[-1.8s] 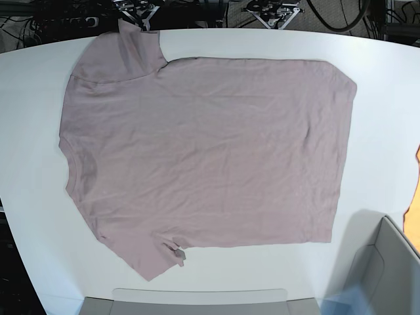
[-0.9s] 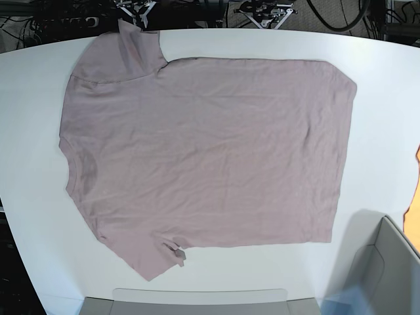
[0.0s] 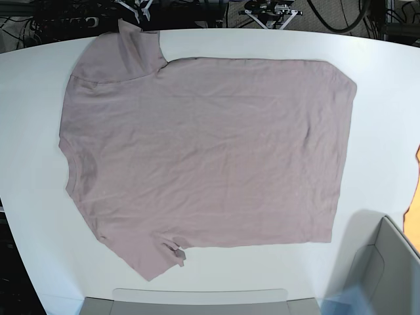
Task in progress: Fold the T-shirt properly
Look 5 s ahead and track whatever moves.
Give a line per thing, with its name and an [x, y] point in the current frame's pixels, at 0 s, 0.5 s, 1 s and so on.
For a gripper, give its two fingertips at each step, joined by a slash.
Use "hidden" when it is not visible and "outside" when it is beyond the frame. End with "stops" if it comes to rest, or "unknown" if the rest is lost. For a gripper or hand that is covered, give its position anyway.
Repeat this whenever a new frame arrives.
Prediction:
robot's left gripper: [262, 22]/[262, 22] outside outside outside outside [322, 36]/[322, 36] [316, 70]/[309, 70] [316, 84]/[304, 81] [314, 86]/[302, 83] [314, 88]/[302, 86] [340, 105]/[325, 107]
robot's right gripper: [142, 1]/[142, 1] outside outside outside [87, 29]/[87, 29] [92, 84]/[91, 84] [96, 118]/[86, 120] [56, 101]/[45, 97] [65, 66]/[56, 60] [88, 74]/[80, 69] [106, 74]/[98, 69]

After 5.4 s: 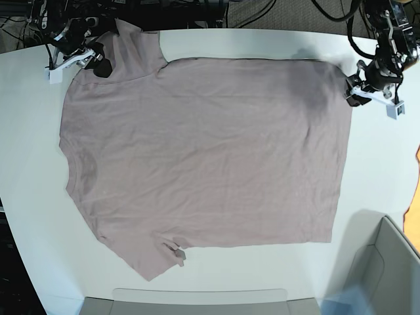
mauve T-shirt: [200, 150] [200, 150] [200, 150] [203, 144] [203, 154] [203, 168] [205, 175] stops
robot's left gripper: [357, 91]/[346, 96] [355, 79]/[345, 84] [345, 79]/[339, 81] [350, 77]/[349, 77] [358, 104]/[357, 104] [348, 123]/[347, 124] [344, 143]/[343, 144] [339, 160]/[338, 160] [340, 159]/[334, 161] [338, 167]/[338, 167] [313, 152]/[313, 152]
robot's right gripper: [106, 73]/[98, 69] [106, 73]/[97, 68] [103, 72]/[98, 70] [86, 76]/[86, 76] [85, 95]/[84, 95] [91, 123]/[90, 123] [80, 148]/[80, 148] [90, 168]/[90, 168] [99, 170]/[88, 167] [95, 180]/[85, 178] [94, 154]/[92, 153]

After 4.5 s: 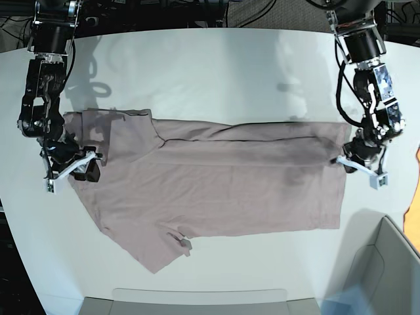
mauve T-shirt: [204, 179] [204, 177] [203, 175] [205, 164] [211, 143] [214, 128] [212, 123] [212, 121] [212, 116] stops
robot's left gripper: [338, 167]/[338, 167] [313, 152]/[313, 152] [310, 133]/[310, 133] [314, 106]/[314, 106] [331, 78]/[331, 78] [334, 72]/[333, 72] [333, 101]/[333, 101] [332, 120]/[332, 120] [332, 117]/[332, 117] [329, 116]/[329, 116] [326, 120]/[326, 120]
robot's right gripper: [95, 180]/[85, 178] [94, 154]/[92, 153] [99, 144]/[98, 144] [104, 121]/[103, 121] [105, 96]/[104, 96] [99, 90]/[98, 90] [77, 137]/[75, 137] [106, 164]/[104, 164] [98, 127]/[96, 127] [102, 197]/[87, 195] [119, 191]/[105, 189]

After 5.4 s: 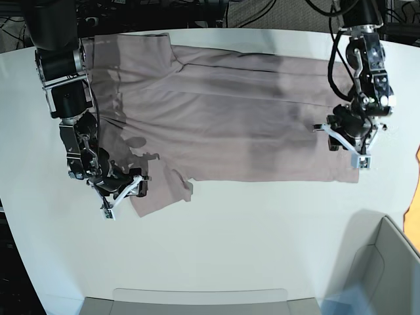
mauve T-shirt: [212, 116] [212, 116] [212, 116] [212, 116] [213, 116] [215, 116] [214, 108] [214, 101] [213, 90] [214, 85] [214, 84]
robot's left gripper: [341, 141]/[330, 140] [356, 161]/[345, 161] [354, 164]/[344, 164] [339, 160]/[338, 160] [349, 169]/[348, 169] [359, 167]/[357, 167] [362, 160]/[361, 160] [368, 148]/[367, 148] [367, 123]/[366, 123] [373, 112]/[372, 112] [375, 100]/[366, 99]
robot's right gripper: [142, 190]/[127, 190] [142, 189]/[128, 190] [142, 189]/[128, 190] [138, 189]/[137, 189] [141, 200]/[140, 200] [139, 204]/[138, 204] [131, 190]/[130, 191] [119, 164]/[118, 164] [109, 136]/[108, 136] [109, 95]/[108, 96] [111, 76]/[104, 77]

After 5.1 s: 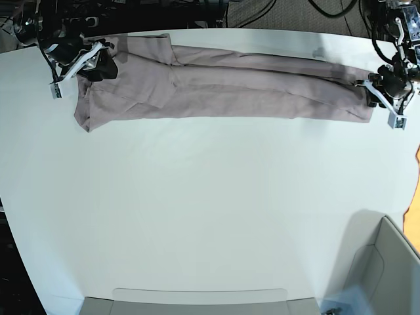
mauve T-shirt: [213, 84] [213, 84] [213, 88] [218, 90] [227, 89] [232, 88] [220, 87] [207, 84] [205, 84] [205, 84] [214, 88]
robot's left gripper: [375, 102]/[365, 99] [377, 102]/[367, 101] [354, 91]/[345, 90] [341, 100]/[339, 99] [364, 101]/[362, 100] [378, 110]/[377, 109] [331, 109]/[329, 107] [280, 95]/[278, 93] [276, 103]/[269, 99] [288, 105]/[287, 105] [287, 100]/[287, 100]
robot's right gripper: [113, 77]/[101, 79] [112, 84]/[99, 86] [107, 86]/[94, 88] [106, 93]/[93, 94] [108, 101]/[95, 102] [104, 107]/[91, 107] [106, 108]/[93, 108] [106, 108]/[93, 108] [88, 112]/[76, 110] [100, 91]/[92, 87] [148, 96]/[140, 94]

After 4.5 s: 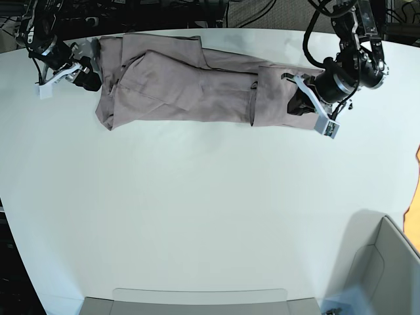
mauve T-shirt: [205, 84] [213, 88] [209, 102] [200, 120] [224, 114] [228, 114] [231, 111] [231, 111] [238, 114] [250, 123] [258, 136]
robot's left gripper: [288, 105]/[287, 105] [287, 101]/[287, 100] [297, 95]/[297, 95] [336, 85]/[336, 85] [356, 81]/[355, 81] [357, 82]/[356, 82] [345, 93]/[345, 92] [254, 84]/[254, 83] [249, 72]/[249, 72] [294, 130]/[294, 130] [241, 110]/[241, 110]
robot's right gripper: [97, 90]/[90, 86] [145, 94]/[137, 92] [127, 119]/[125, 119] [170, 155]/[167, 156] [238, 133]/[236, 136] [280, 90]/[272, 109] [248, 161]/[239, 170] [174, 186]/[173, 186] [179, 144]/[178, 144] [192, 117]/[192, 118] [137, 113]/[137, 113]

